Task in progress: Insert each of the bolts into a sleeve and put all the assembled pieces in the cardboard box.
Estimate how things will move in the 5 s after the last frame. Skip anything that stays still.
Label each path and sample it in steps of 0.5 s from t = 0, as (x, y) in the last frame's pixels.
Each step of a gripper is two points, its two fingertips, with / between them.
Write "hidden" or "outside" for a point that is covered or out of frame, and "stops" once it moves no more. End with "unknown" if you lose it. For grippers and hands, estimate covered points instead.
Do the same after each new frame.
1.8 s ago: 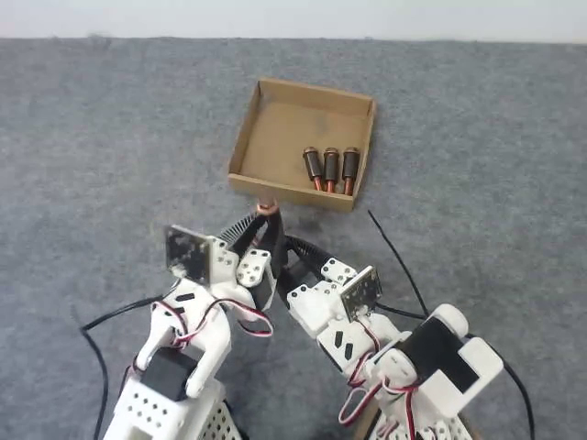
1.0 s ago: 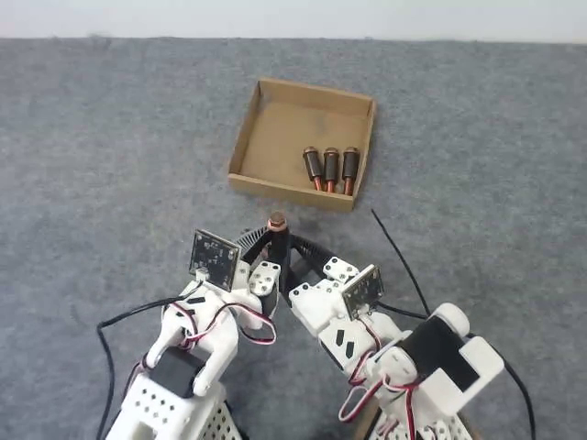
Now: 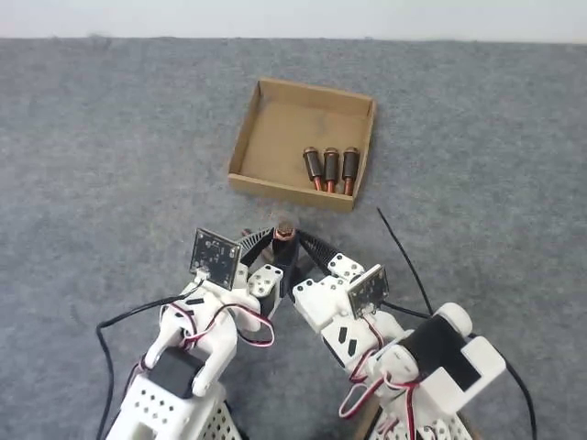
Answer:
copper bolt: (284, 240) (286, 241) (292, 237) (309, 227) (312, 172) (310, 142) (310, 144) hidden (313, 167) stops
black sleeve: (285, 243) (286, 243) (292, 239) (309, 229) (312, 172) (310, 141) (310, 140) hidden (312, 160) stops
copper bolt with black sleeve: (314, 168) (314, 168) (314, 168) (314, 168) (314, 168) hidden hidden (314, 168) (296, 171) stops
left gripper: (276, 229)/(294, 235) (268, 223)/(292, 234) (238, 228)/(263, 233) (167, 238)/(177, 237) (145, 243)/(152, 242) stops
right gripper: (277, 244)/(297, 233) (278, 243)/(298, 232) (283, 239)/(302, 229) (299, 226)/(319, 218) (300, 170)/(324, 164) (301, 143)/(322, 137) (302, 145)/(322, 140) (315, 158)/(334, 152) (312, 156)/(339, 148) (316, 148)/(343, 141) (309, 191)/(327, 178)

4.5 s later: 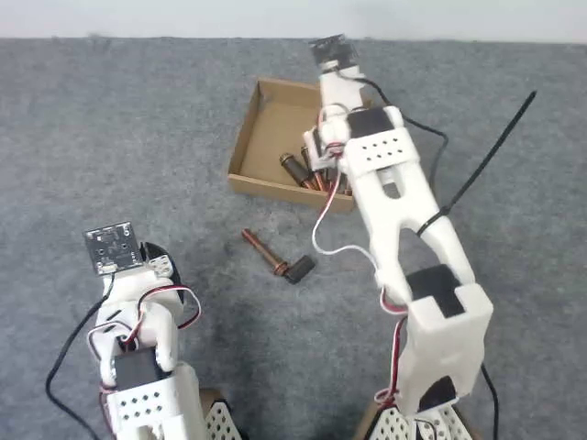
right gripper: (316, 148)/(343, 141) (309, 191)/(327, 178) (302, 235)/(311, 215) (295, 279)/(295, 252) (299, 280)/(295, 256) (296, 276)/(290, 255) (292, 260)/(289, 243) (325, 227)/(332, 214) (391, 210)/(408, 206) (422, 238)/(440, 239) (421, 248)/(438, 248)

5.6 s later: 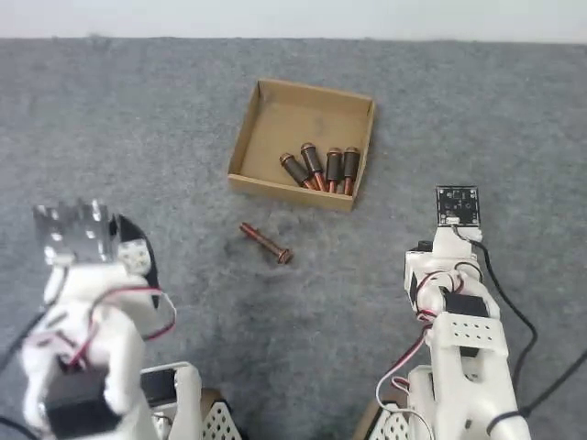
left gripper: (108, 217)/(119, 214) (151, 209)/(165, 213) (213, 249)/(215, 269) (227, 244)/(230, 277) (259, 230)/(259, 258) (269, 232)/(266, 256) (270, 237)/(266, 251) (259, 238)/(257, 247) (231, 234)/(236, 240) (196, 236)/(206, 238) (136, 255)/(147, 252)
right gripper: (422, 246)/(439, 246) (422, 246)/(439, 246) (419, 252)/(437, 250) (418, 252)/(436, 250) (418, 252)/(436, 250) (418, 252)/(436, 250) (418, 252)/(436, 250) (418, 252)/(436, 250) (418, 252)/(436, 250) (408, 252)/(426, 249) (355, 243)/(373, 235)

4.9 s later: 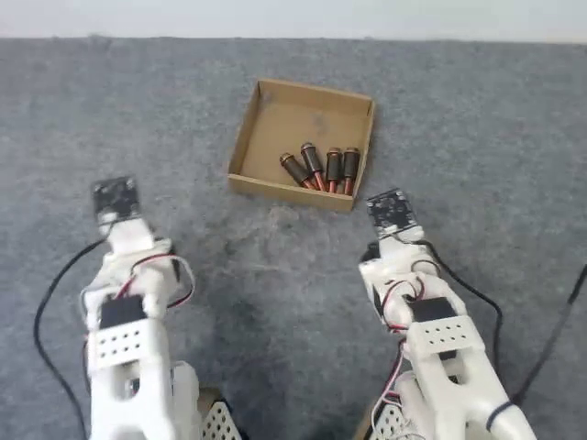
copper bolt: hidden hidden (117, 254) (116, 252) (118, 253) (117, 252) (110, 222) (151, 190) (221, 203) (237, 219) (244, 225)
black sleeve: (376, 249) (310, 208) (300, 201) (281, 168) (252, 218) (249, 258) (257, 261) stops
left gripper: (142, 254)/(153, 251) (112, 258)/(124, 253) (112, 256)/(125, 251) (111, 252)/(123, 247) (112, 253)/(125, 249) (111, 252)/(124, 247) (101, 219)/(116, 214) (142, 185)/(160, 181) (211, 198)/(232, 196) (228, 214)/(248, 212) (235, 221)/(255, 220)
right gripper: (369, 250)/(386, 244) (298, 213)/(319, 201) (289, 205)/(310, 193) (270, 170)/(291, 160) (241, 221)/(260, 210) (238, 261)/(256, 248) (246, 265)/(265, 251) stops

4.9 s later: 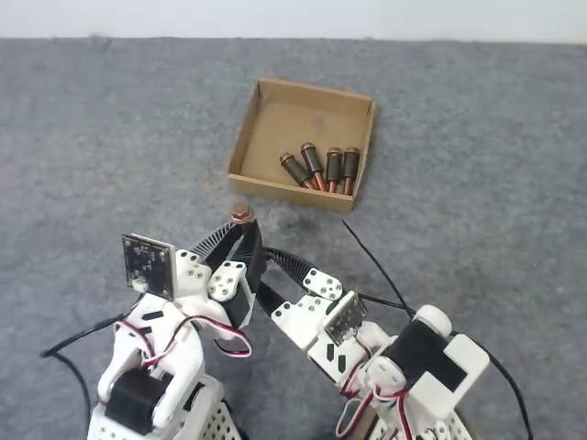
copper bolt: (243, 225) (249, 224) (255, 224) (262, 226) (264, 226) (265, 229) (266, 229) (272, 234) (277, 238) (284, 235) (284, 235)
black sleeve: (257, 261) (258, 261) (262, 259) (269, 253) (272, 243) (271, 240) (271, 240) (276, 241) (278, 240) (285, 236) (285, 236)
left gripper: (234, 222)/(254, 220) (240, 219)/(259, 218) (246, 218)/(264, 218) (253, 219)/(271, 219) (255, 218)/(274, 218) (256, 222)/(275, 222) (256, 223)/(275, 223) (254, 227)/(277, 231) (253, 230)/(280, 237) (237, 228)/(264, 228) (169, 240)/(180, 238)
right gripper: (246, 265)/(265, 251) (248, 265)/(267, 251) (252, 263)/(271, 250) (259, 257)/(278, 245) (262, 246)/(281, 234) (262, 243)/(281, 231) (262, 243)/(282, 231) (266, 242)/(286, 230) (268, 240)/(288, 227) (275, 235)/(295, 224) (275, 235)/(295, 224)

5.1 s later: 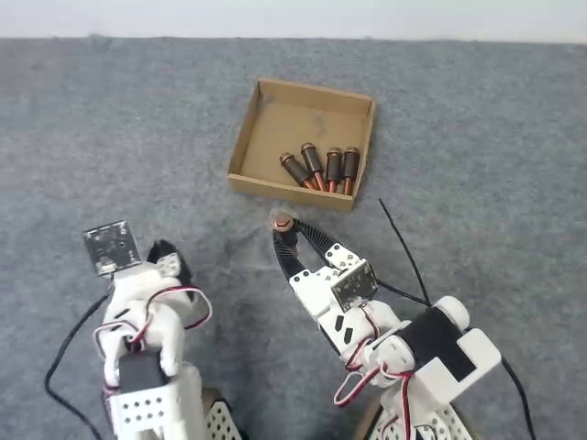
copper bolt: (284, 235) (295, 205) (316, 149) (323, 129) (323, 141) (322, 158) (321, 165) stops
black sleeve: (285, 236) (295, 205) (316, 149) (323, 127) (323, 136) (322, 150) (320, 156) stops
left gripper: (155, 242)/(163, 240) (128, 253)/(136, 250) (123, 255)/(131, 252) (123, 255)/(131, 252) (123, 255)/(131, 252) (123, 255)/(131, 252) (123, 255)/(131, 252) (123, 255)/(131, 252) (123, 255)/(131, 252) (135, 265)/(143, 262) (142, 266)/(150, 264)
right gripper: (275, 235)/(295, 224) (286, 205)/(307, 195) (305, 146)/(327, 139) (312, 127)/(333, 121) (313, 136)/(337, 129) (314, 149)/(341, 141) (332, 141)/(359, 135) (362, 155)/(390, 152) (382, 212)/(407, 209) (379, 240)/(400, 239) (382, 258)/(395, 258)

